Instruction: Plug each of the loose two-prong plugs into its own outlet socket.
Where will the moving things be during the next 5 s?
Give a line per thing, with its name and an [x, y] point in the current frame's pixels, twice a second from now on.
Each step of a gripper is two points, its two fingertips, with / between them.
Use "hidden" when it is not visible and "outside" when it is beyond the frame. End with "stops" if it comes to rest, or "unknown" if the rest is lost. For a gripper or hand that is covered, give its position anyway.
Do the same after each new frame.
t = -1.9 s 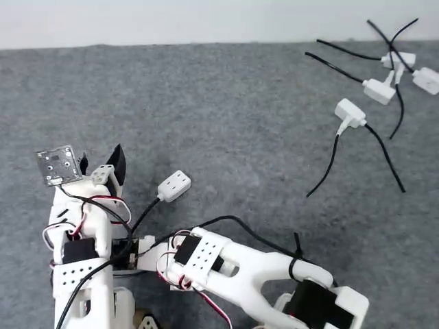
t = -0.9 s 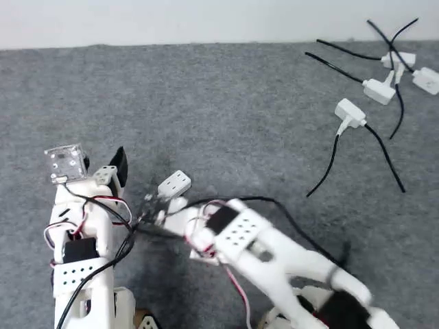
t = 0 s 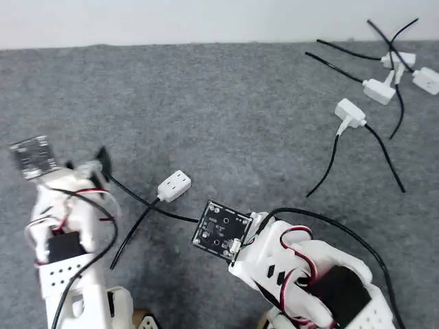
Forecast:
white plug with black cord: [174, 212] [180, 211] [185, 210] [190, 207] [193, 202] [192, 195] [191, 189] [188, 187] [191, 178] [196, 175] [209, 178]
left gripper: [67, 160]/[104, 145] [135, 160]/[173, 164] [144, 161]/[179, 171] [159, 172]/[192, 187] [169, 178]/[200, 196] [169, 175]/[200, 194] [168, 172]/[200, 192] [166, 164]/[198, 186] [176, 161]/[208, 180] [190, 167]/[220, 186] [198, 165]/[227, 185]
right gripper: [227, 230]/[233, 219] [216, 227]/[222, 217] [209, 218]/[216, 209] [209, 217]/[217, 208] [210, 218]/[218, 208] [210, 215]/[218, 206] [210, 213]/[219, 205] [204, 210]/[213, 202] [207, 202]/[216, 194] [213, 199]/[222, 191] [219, 200]/[228, 192]

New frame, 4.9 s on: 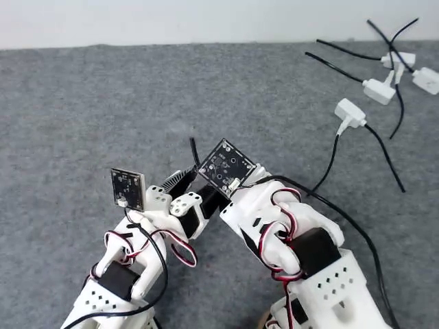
white plug with black cord: [206, 177] [224, 185] [240, 199] [232, 193] [217, 191] [222, 199] [226, 203] stops
left gripper: [197, 165]/[226, 185] [202, 164]/[230, 184] [213, 171]/[240, 186] [210, 178]/[236, 195] [210, 184]/[235, 202] [205, 175]/[231, 195] [204, 177]/[229, 193] [199, 175]/[226, 188] [193, 171]/[222, 181] stops
right gripper: [217, 199]/[226, 191] [226, 204]/[235, 196] [236, 212]/[246, 204] [229, 208]/[239, 200] [218, 207]/[228, 199] [222, 214]/[232, 207] [223, 218]/[233, 211] stops

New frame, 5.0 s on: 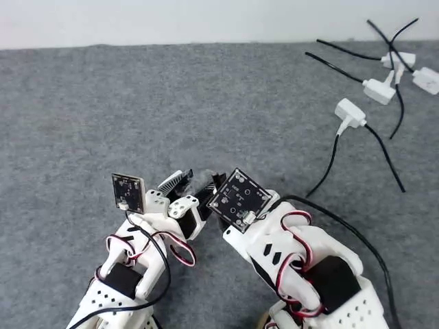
white plug with black cord: [227, 204] [236, 201] [201, 165] [177, 144] [162, 134] [161, 136] [161, 137] [162, 137] [162, 138] [166, 138] [179, 135]
left gripper: [191, 169]/[221, 180] [187, 166]/[222, 171] [106, 157]/[139, 146] [81, 155]/[114, 140] [74, 154]/[107, 140] [73, 154]/[107, 140] [73, 154]/[107, 140] [73, 154]/[107, 140] [73, 154]/[107, 140] [73, 154]/[107, 140] [81, 158]/[113, 145]
right gripper: [222, 219]/[232, 212] [230, 217]/[240, 209] [208, 189]/[216, 182] [187, 172]/[194, 166] [172, 164]/[180, 158] [171, 166]/[179, 160] [171, 169]/[179, 163] [172, 170]/[180, 164] [172, 170]/[181, 164] [171, 169]/[186, 160] [179, 166]/[203, 151]

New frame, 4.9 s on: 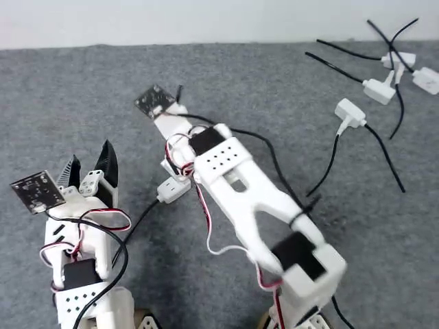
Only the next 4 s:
white plug with black cord: [178, 134] [183, 136] [188, 138] stops
left gripper: [73, 154]/[107, 140] [110, 175]/[137, 168] [148, 197]/[167, 197] [151, 209]/[168, 211] [145, 219]/[162, 221] [141, 228]/[157, 230] stops
right gripper: [169, 164]/[193, 149] [215, 173]/[240, 162] [261, 181]/[287, 175] [288, 199]/[311, 195] [310, 219]/[329, 217] [328, 234]/[343, 234] stops

